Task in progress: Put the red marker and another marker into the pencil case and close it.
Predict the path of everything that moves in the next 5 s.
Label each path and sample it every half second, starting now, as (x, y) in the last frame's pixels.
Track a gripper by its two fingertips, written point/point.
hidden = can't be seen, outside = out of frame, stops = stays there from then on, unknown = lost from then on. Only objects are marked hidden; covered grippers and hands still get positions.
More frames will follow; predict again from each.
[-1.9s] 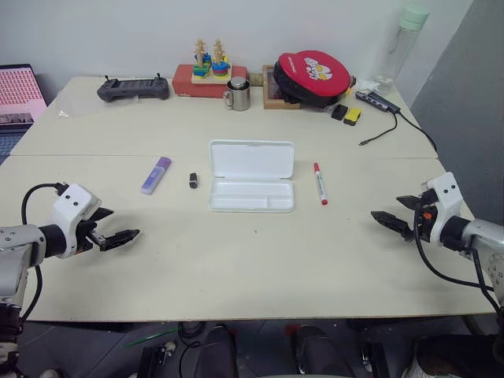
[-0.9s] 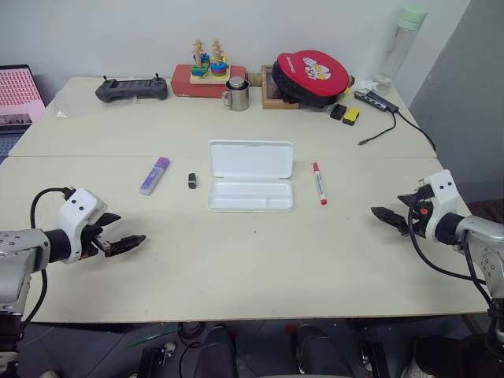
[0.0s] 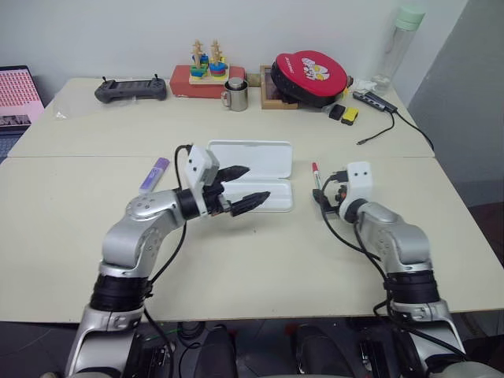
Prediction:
red and white marker: (320, 183) (320, 183) (313, 172) (259, 146) (240, 190) (243, 202) (243, 200) (240, 193) (247, 189) (250, 188) (251, 187)
left gripper: (250, 169)/(271, 193) (264, 162)/(285, 185) (243, 160)/(266, 182) (169, 179)/(195, 196) (156, 180)/(185, 196) (157, 179)/(187, 194) (164, 180)/(192, 196) (167, 180)/(194, 197) (168, 177)/(196, 193) (134, 171)/(166, 179) (124, 177)/(154, 181)
right gripper: (335, 178)/(313, 191) (332, 186)/(316, 189) (319, 175)/(314, 179) (271, 148)/(266, 156) (249, 180)/(247, 191) (253, 169)/(249, 193) (255, 179)/(253, 200) (256, 187)/(255, 198) (261, 178)/(259, 191) (243, 145)/(237, 173) (235, 126)/(222, 162)

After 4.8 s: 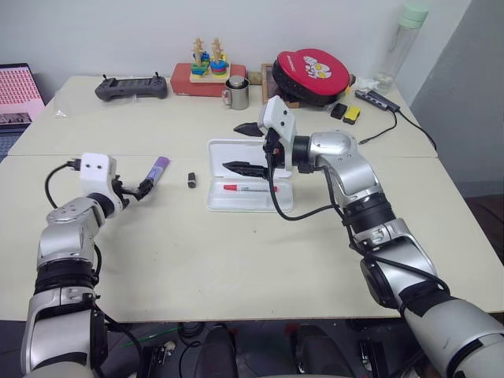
purple marker: (155, 176) (156, 173) (157, 171) (213, 165) (238, 188) (238, 193) (237, 198) stops
small black eraser: (191, 180) (192, 180) (194, 180) hidden hidden hidden (193, 180) (195, 179) (195, 179) (195, 177) (190, 165)
left gripper: (119, 176)/(152, 180) (132, 179)/(156, 181) (145, 181)/(160, 182) (197, 171)/(206, 180) (213, 178)/(220, 192) (191, 169)/(207, 182) (169, 160)/(193, 171) (163, 172)/(192, 175) (181, 175)/(206, 178) (189, 176)/(207, 177) (184, 165)/(194, 165)
right gripper: (233, 129)/(222, 164) (237, 122)/(223, 158) (241, 116)/(224, 152) (282, 130)/(265, 165) (297, 137)/(278, 170) (289, 140)/(269, 172) (280, 143)/(261, 175) (263, 143)/(244, 175) (260, 143)/(241, 175) (264, 141)/(244, 173) (274, 138)/(254, 170)

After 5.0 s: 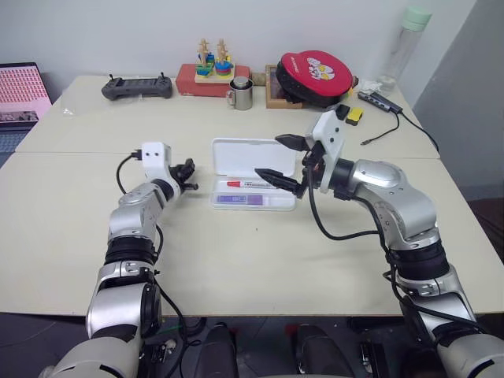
red and white marker: (254, 185) (254, 185) (254, 185) (254, 185) (255, 185) (256, 186) (252, 187) (242, 189) (235, 194) hidden hidden
purple marker: (239, 199) hidden hidden hidden (242, 200) (242, 199) (238, 201) (229, 204) (221, 207) hidden hidden
small black eraser: (190, 165) (232, 180) (274, 195) (280, 202) (281, 201) (282, 199) (278, 201) (268, 203) (261, 206) hidden hidden
white pencil case: (254, 175) (254, 175) (254, 175) (254, 175) (255, 175) (257, 174) (252, 175) (242, 185) (234, 199) (234, 200) (230, 201)
left gripper: (184, 165)/(194, 165) (229, 178)/(237, 180) (274, 191)/(280, 195) (262, 178)/(272, 189) (227, 152)/(247, 166) (208, 140)/(233, 154) (209, 143)/(234, 157) (211, 156)/(233, 174) (206, 176)/(226, 198) (189, 184)/(212, 202) (166, 192)/(191, 206)
right gripper: (274, 138)/(254, 170) (294, 150)/(273, 180) (315, 162)/(292, 191) (313, 154)/(294, 176) (303, 137)/(292, 150) (297, 127)/(294, 132) (293, 125)/(292, 128) (278, 153)/(279, 157) (262, 184)/(262, 187) (260, 195)/(260, 198) (251, 198)/(251, 201)

